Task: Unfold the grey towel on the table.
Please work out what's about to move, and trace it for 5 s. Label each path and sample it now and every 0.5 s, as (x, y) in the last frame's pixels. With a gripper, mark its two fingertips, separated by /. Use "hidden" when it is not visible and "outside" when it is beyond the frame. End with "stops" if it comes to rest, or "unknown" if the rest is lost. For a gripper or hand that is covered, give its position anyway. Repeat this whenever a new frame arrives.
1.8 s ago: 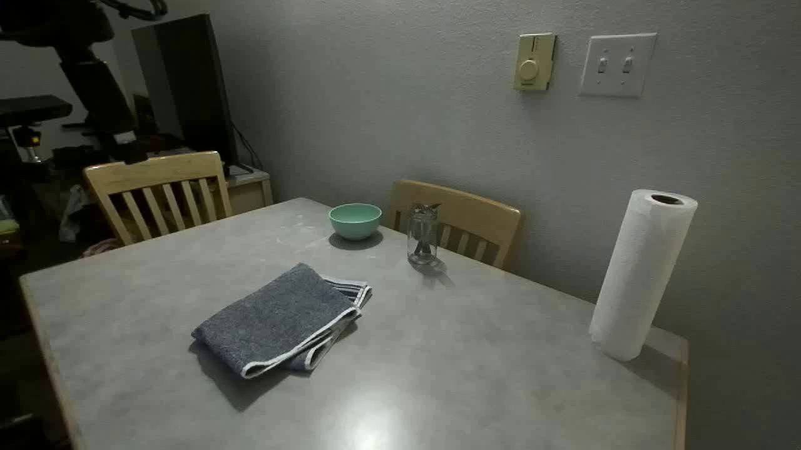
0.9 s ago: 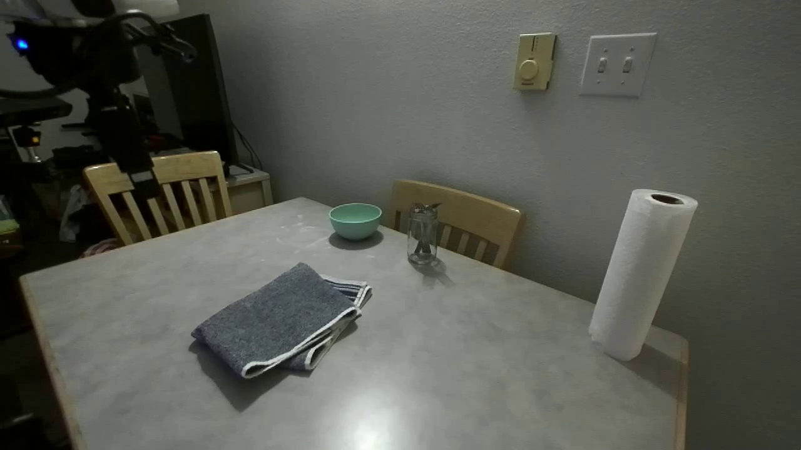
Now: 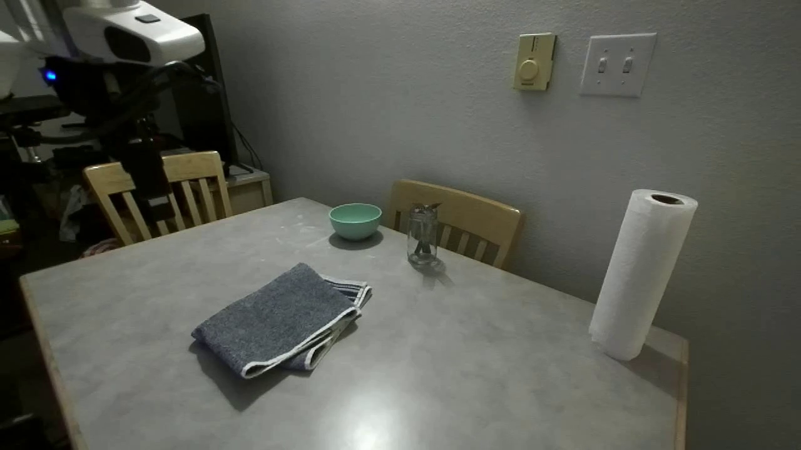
gripper: (167, 214)/(149, 180) (191, 237)/(158, 202) (219, 231)/(182, 197) (214, 258)/(184, 216) (224, 314)/(203, 267) (227, 360)/(213, 307) (227, 360)/(213, 308) (226, 373)/(214, 320) (231, 384)/(220, 329) (243, 391)/(233, 336) (250, 392)/(241, 337)

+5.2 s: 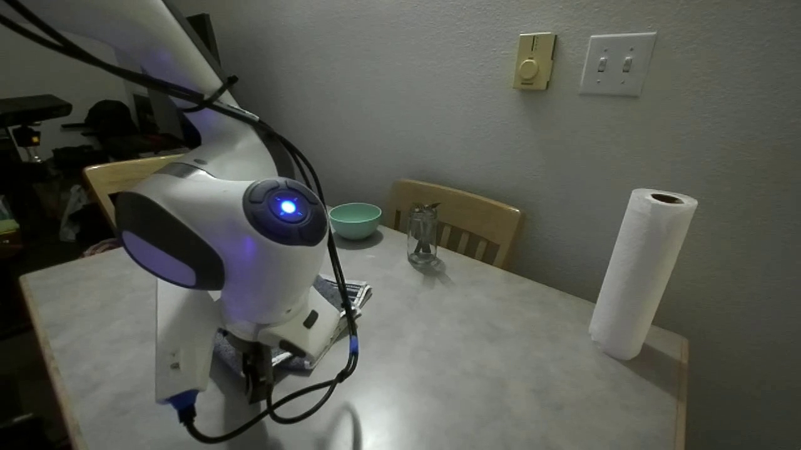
grey towel: (282, 320) (282, 320) (280, 319) (276, 316) (269, 314) (257, 308) (234, 309) (217, 314) (217, 312) (221, 304) (225, 295)
gripper: (252, 391)/(243, 336) (249, 376)/(243, 341) (244, 352)/(243, 348) (225, 320)/(224, 319) (225, 293)/(224, 292) (204, 260)/(202, 259) (159, 250)/(157, 249) (133, 268)/(131, 266) (143, 265)/(141, 264) (164, 224)/(163, 223) (208, 204)/(207, 203)

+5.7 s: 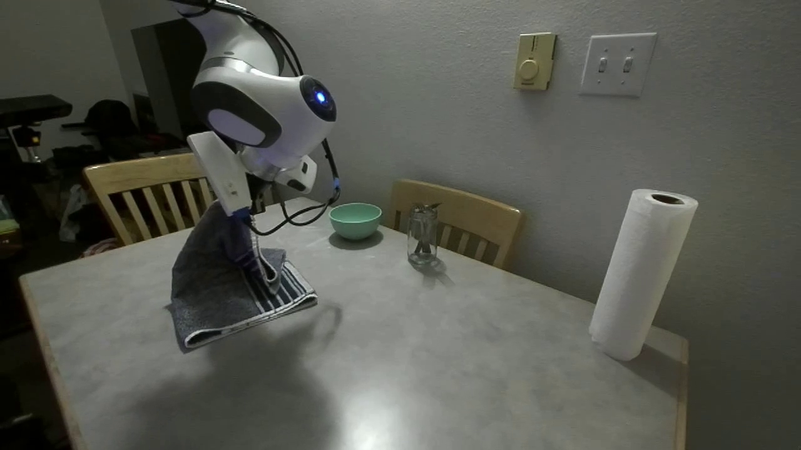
grey towel: (230, 284) (220, 286) (201, 292) (196, 300) stops
gripper: (227, 206)/(226, 205) (203, 213)/(202, 211) (147, 233)/(144, 228) (158, 265)/(137, 241) (219, 279)/(186, 245) (243, 284)/(220, 241) (230, 299)/(205, 251) (229, 297)/(205, 250) (232, 288)/(210, 244) (237, 286)/(217, 247) (243, 296)/(222, 259)

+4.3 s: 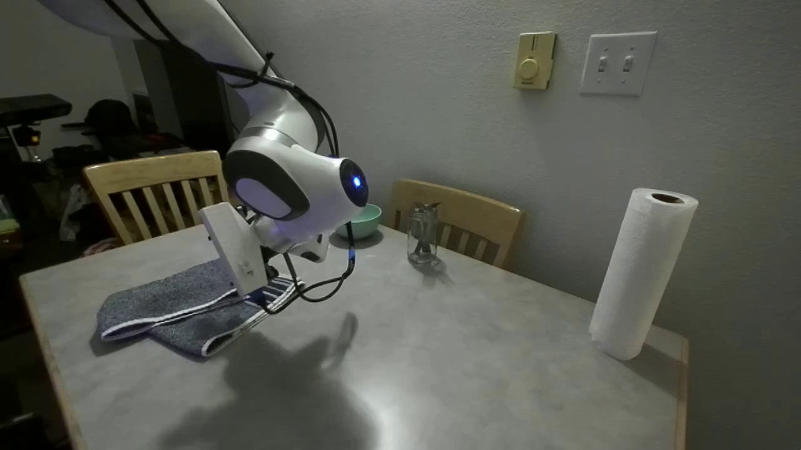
grey towel: (196, 306) (196, 306) (196, 306) (196, 306) (196, 304) (196, 304) (196, 301) (196, 293) (197, 288) (199, 293) (200, 296)
gripper: (235, 284)/(213, 243) (239, 293)/(218, 255) (246, 296)/(223, 261) (244, 300)/(222, 266) (240, 296)/(226, 273) (232, 285)/(230, 281) (219, 262)/(217, 260) (205, 225)/(203, 223) (193, 206)/(192, 204) (186, 216)/(182, 203) (210, 226)/(200, 195)

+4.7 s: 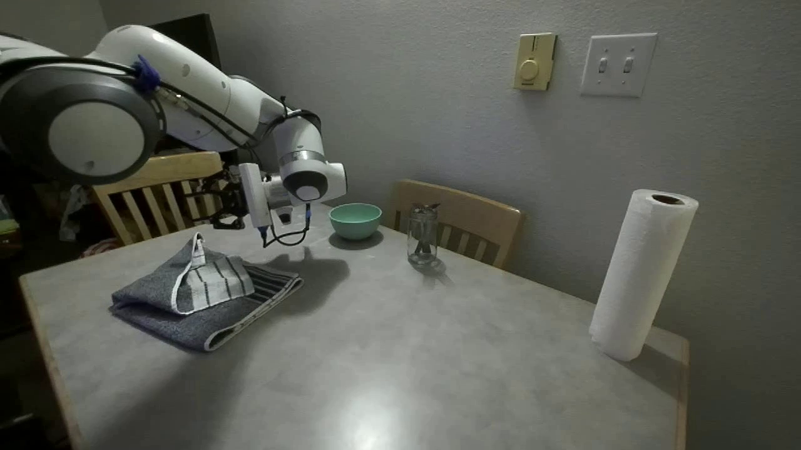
grey towel: (200, 296) (200, 296) (200, 296) (200, 296) (201, 296) (201, 296) (202, 297) (205, 299) (215, 315) (215, 326) (202, 315)
gripper: (193, 221)/(187, 199) (229, 227)/(216, 191) (264, 233)/(253, 205) (277, 251)/(273, 242) (259, 256)/(259, 256) (259, 268)/(259, 268) (268, 286)/(268, 286) (270, 291)/(270, 290) (278, 313)/(278, 313) (279, 329)/(278, 327) (267, 316)/(263, 301)

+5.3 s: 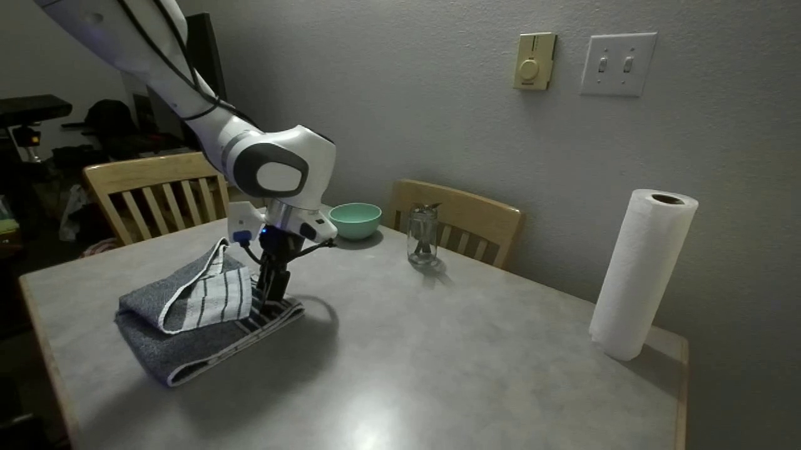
gripper: (266, 312)/(262, 290) (258, 304)/(254, 277) (249, 295)/(247, 267) (241, 295)/(235, 266) (235, 318)/(230, 286) (237, 325)/(232, 293) (238, 326)/(232, 294) (241, 325)/(232, 293) (243, 325)/(230, 293) (241, 320)/(231, 297) (236, 312)/(234, 306)

